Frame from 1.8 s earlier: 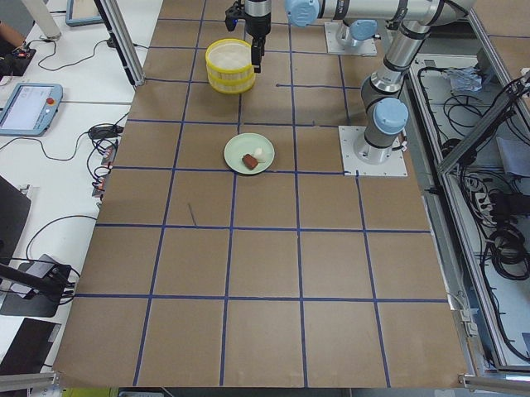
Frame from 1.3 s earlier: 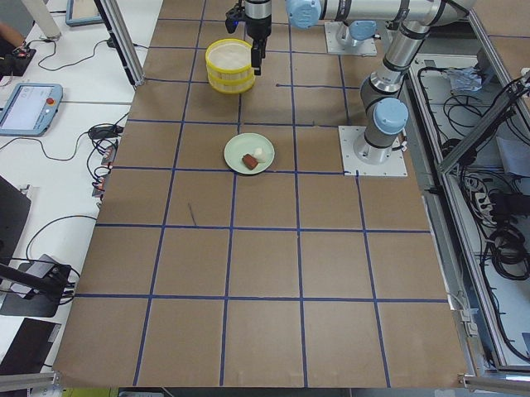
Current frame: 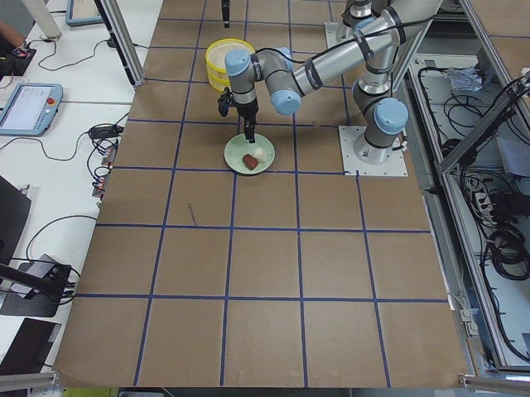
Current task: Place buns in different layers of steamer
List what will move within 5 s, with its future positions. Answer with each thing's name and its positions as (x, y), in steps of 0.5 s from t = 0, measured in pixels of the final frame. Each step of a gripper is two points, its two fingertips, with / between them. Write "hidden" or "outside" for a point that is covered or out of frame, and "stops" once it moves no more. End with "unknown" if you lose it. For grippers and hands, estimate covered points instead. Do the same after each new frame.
white bun: (260, 155) (260, 155) (257, 150) (250, 135) (242, 119) (236, 92) (230, 65) hidden hidden hidden hidden
yellow steamer layer: (230, 60) (230, 60) (230, 59) (230, 56) (230, 52) (232, 32) (234, 12) (232, 6) (229, 10) (225, 15) (226, 27)
right gripper: (252, 143)/(250, 136) (258, 151)/(256, 144) (260, 151)/(257, 144) (253, 136)/(250, 130) (245, 121)/(244, 114) (240, 94)/(238, 88) (235, 67)/(233, 61) (231, 62)/(229, 56) (228, 73)/(227, 66) (226, 84)/(226, 76) (230, 106)/(231, 98)
left gripper: (227, 28)/(226, 22) (229, 39)/(229, 33) (231, 46)/(230, 39) (231, 41)/(230, 36) (230, 37)/(230, 33) outside outside outside outside outside outside

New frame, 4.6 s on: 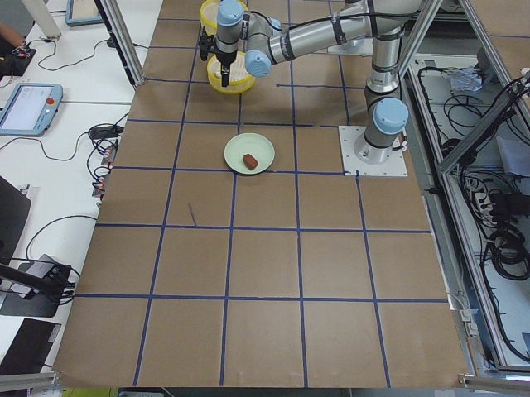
brown bun: (249, 161) (249, 161) (249, 161) (249, 161) (244, 149) (238, 136) (233, 126) (231, 107) (230, 69) (231, 63) (231, 57)
yellow steamer layer: (224, 16) (226, 29) (228, 43) (230, 57) stops
right gripper: (225, 86)/(225, 78) (231, 111)/(232, 103) (238, 137)/(239, 129) (244, 162)/(246, 155) (241, 151)/(242, 144) (237, 138)/(238, 132) (234, 128)/(235, 121) (232, 109)/(233, 103) (232, 71)/(232, 64) (234, 65)/(233, 58) (237, 58)/(233, 52)

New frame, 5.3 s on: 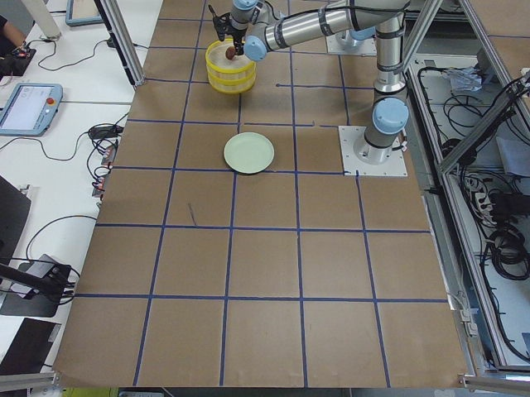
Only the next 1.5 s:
right gripper: (238, 55)/(234, 49) (242, 59)/(239, 53) (246, 64)/(244, 57) (248, 68)/(248, 60)

